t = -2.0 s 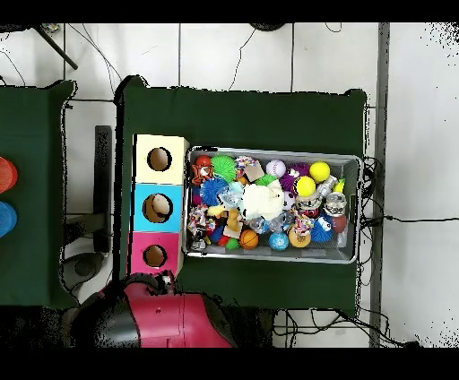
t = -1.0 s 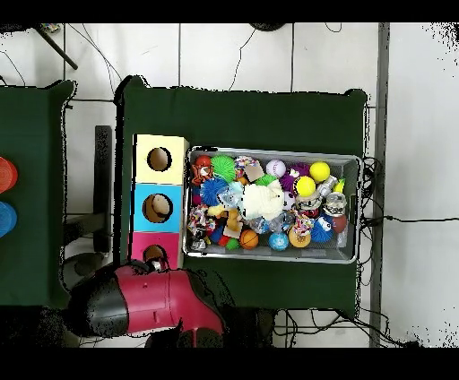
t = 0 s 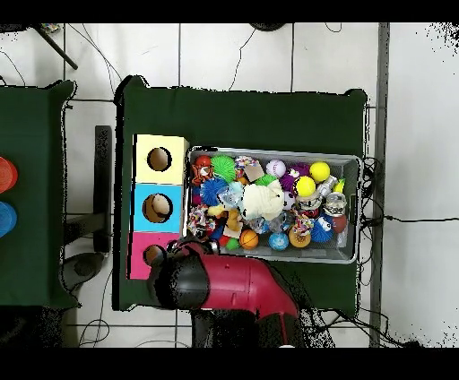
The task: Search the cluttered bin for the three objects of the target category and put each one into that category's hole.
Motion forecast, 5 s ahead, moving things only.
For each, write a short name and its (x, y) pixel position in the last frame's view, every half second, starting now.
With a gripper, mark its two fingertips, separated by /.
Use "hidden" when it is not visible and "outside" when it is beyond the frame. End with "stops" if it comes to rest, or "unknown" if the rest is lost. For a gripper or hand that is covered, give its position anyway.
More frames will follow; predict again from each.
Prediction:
gripper: (189, 242)/(205, 240) (199, 244)/(214, 242) (204, 252)/(219, 249) (206, 254)/(221, 251) (205, 260)/(219, 256) (197, 256)/(211, 251) (191, 255)/(204, 250) (191, 251)/(204, 247) (191, 245)/(204, 242) (193, 240)/(207, 237) (200, 237)/(213, 235)

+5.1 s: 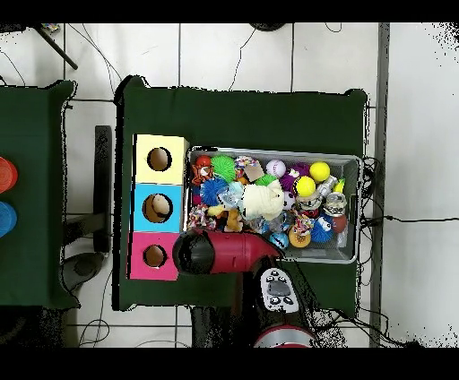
gripper: (201, 237)/(215, 234) (213, 231)/(226, 228) (220, 228)/(233, 226) (221, 228)/(234, 226) (222, 220)/(235, 217) (222, 213)/(236, 211) (211, 209)/(226, 207) (204, 207)/(218, 204) (201, 211)/(215, 208) (200, 220)/(214, 217) (205, 224)/(217, 221)

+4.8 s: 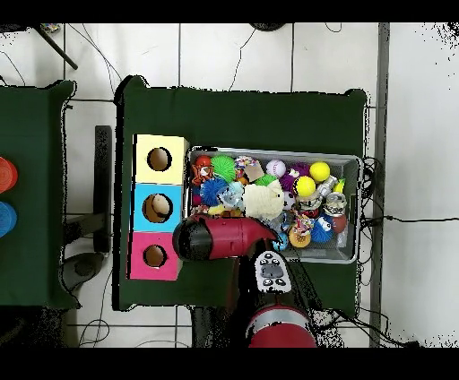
gripper: (202, 222)/(216, 219) (206, 224)/(219, 221) (209, 224)/(222, 222) (210, 224)/(223, 222) (209, 224)/(222, 221) (208, 224)/(221, 221) (206, 224)/(219, 221) (206, 223)/(219, 220) (213, 220)/(213, 220) stops

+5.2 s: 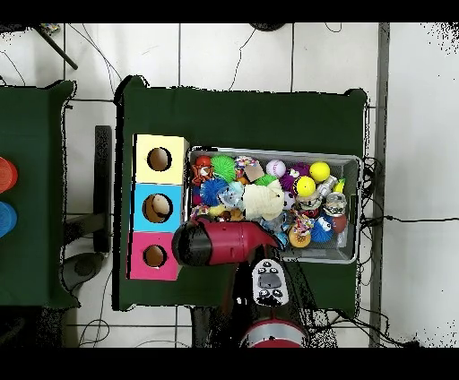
multicolored paper-wrapped ball: (200, 217) (203, 210) (204, 206) (204, 205) (204, 205) (204, 205) (204, 204) (204, 201) (204, 197) (203, 194) (200, 190)
gripper: (213, 222)/(213, 222) (214, 215)/(214, 215) (215, 209)/(215, 209) (215, 209)/(215, 209) (215, 209)/(215, 209) (215, 209)/(215, 209) (214, 210)/(214, 210) (215, 208)/(215, 208) (214, 206)/(214, 206) (214, 201)/(214, 201) (212, 200)/(212, 200)

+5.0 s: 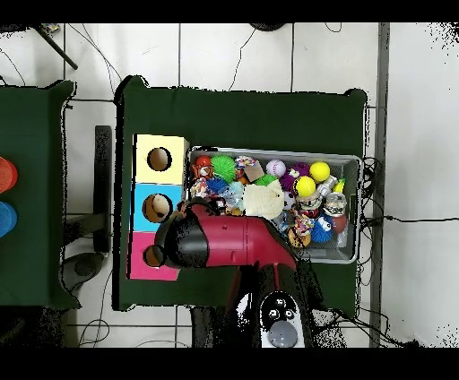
multicolored paper-wrapped ball: (200, 190) (200, 186) (200, 180) (200, 175) (199, 173) (197, 170) (191, 162) (183, 158) (181, 158) stops
gripper: (210, 199)/(210, 199) (208, 196)/(208, 196) (207, 189)/(207, 189) (207, 184)/(207, 184) (205, 183)/(205, 183) (204, 179)/(204, 179) (200, 170)/(200, 170) (191, 166)/(191, 166) (190, 166)/(190, 166) stops

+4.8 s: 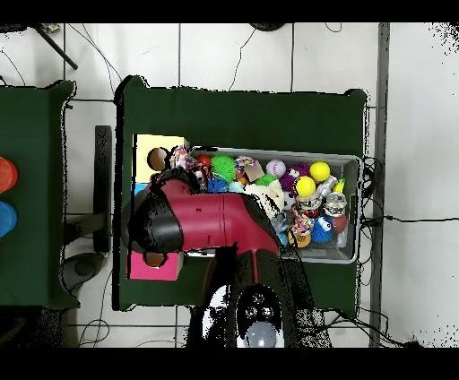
multicolored paper-wrapped ball: (181, 158) (176, 154) (160, 156) (156, 158) (154, 160) (152, 162) (155, 163) (156, 163) (152, 166) (145, 170) (142, 170)
gripper: (190, 166)/(190, 166) (186, 162)/(186, 162) (170, 164)/(170, 164) (165, 166)/(165, 166) (162, 169)/(162, 169) (160, 170)/(160, 170) (164, 171)/(164, 171) (165, 170)/(165, 170) (161, 173)/(161, 173) (153, 176)/(153, 176) (149, 176)/(149, 176)

